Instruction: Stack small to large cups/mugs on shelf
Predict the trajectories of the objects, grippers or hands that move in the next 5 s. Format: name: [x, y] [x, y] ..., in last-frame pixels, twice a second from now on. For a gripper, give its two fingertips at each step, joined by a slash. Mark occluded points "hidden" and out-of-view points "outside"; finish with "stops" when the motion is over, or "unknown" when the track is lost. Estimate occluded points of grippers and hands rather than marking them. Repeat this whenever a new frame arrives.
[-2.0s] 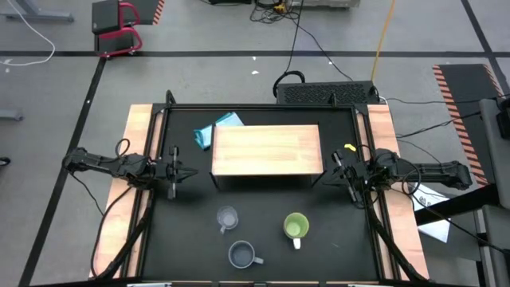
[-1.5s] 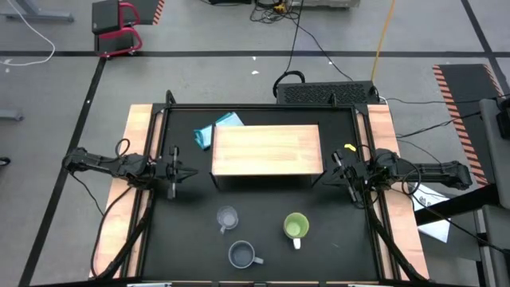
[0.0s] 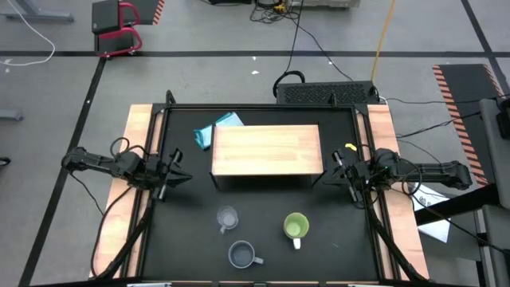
left gripper: [193, 176]/[192, 178] [202, 184]/[201, 185] [211, 191]/[210, 192] [217, 198]/[217, 199] [222, 202]/[221, 204] [231, 208]/[231, 210] [239, 214]/[238, 216] [235, 214]/[234, 215] [230, 212]/[229, 214] stops

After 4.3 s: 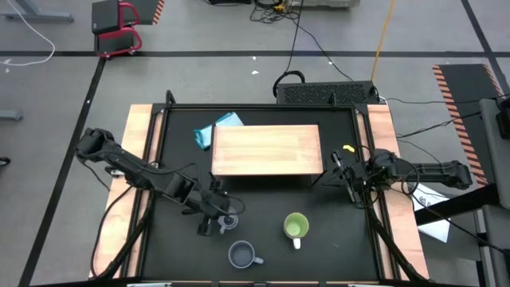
left gripper: [229, 214]/[229, 216] [229, 214]/[228, 216] [231, 210]/[225, 219] [233, 205]/[224, 217] [231, 203]/[222, 215] [231, 204]/[222, 216] [229, 204]/[220, 215] [228, 204]/[219, 215] [229, 205]/[220, 216] [228, 207]/[222, 215] [226, 209]/[223, 213]

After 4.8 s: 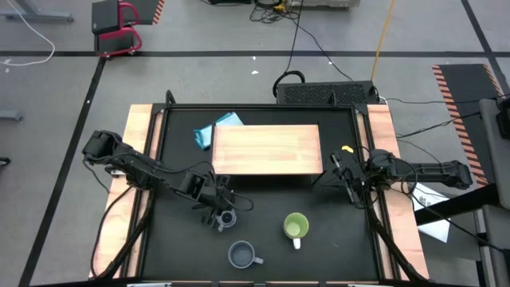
clear glass mug: [226, 218] [224, 218] [223, 214] [221, 209] [217, 204] [214, 199] [207, 196] [201, 194] [197, 193] [200, 199] [199, 203]
left gripper: [227, 208]/[223, 214] [226, 210]/[224, 212] [224, 205]/[222, 208] [222, 200]/[220, 202] [219, 192]/[218, 195] [217, 185]/[215, 187] [210, 182]/[209, 184] [203, 179]/[201, 181] [197, 177]/[196, 180] [200, 182]/[199, 185] [199, 187]/[198, 190]

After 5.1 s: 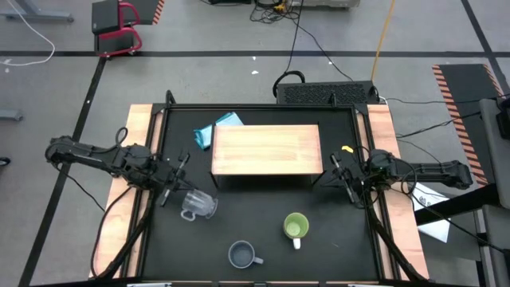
clear glass mug: [198, 204] [199, 204] [210, 187] [218, 176] [219, 169] [220, 162] [221, 147] [231, 138] [236, 140] [235, 142] [231, 144]
left gripper: [198, 188]/[198, 191] [199, 188]/[198, 191] [207, 172]/[206, 175] [213, 161]/[213, 164] [214, 154]/[214, 157] [215, 147]/[215, 150] [215, 133]/[215, 136] [227, 123]/[226, 125] [236, 125]/[235, 127] [235, 127]/[234, 130] [232, 129]/[231, 132]

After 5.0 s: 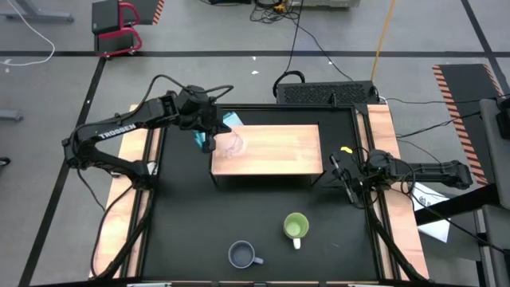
clear glass mug: [231, 144] [228, 150] [225, 154] stops
left gripper: [232, 129]/[231, 132] [229, 135]/[229, 137] [228, 139]/[227, 142] [229, 142]/[228, 144] [230, 143]/[228, 145] [230, 143]/[229, 145] [230, 143]/[229, 146] stops

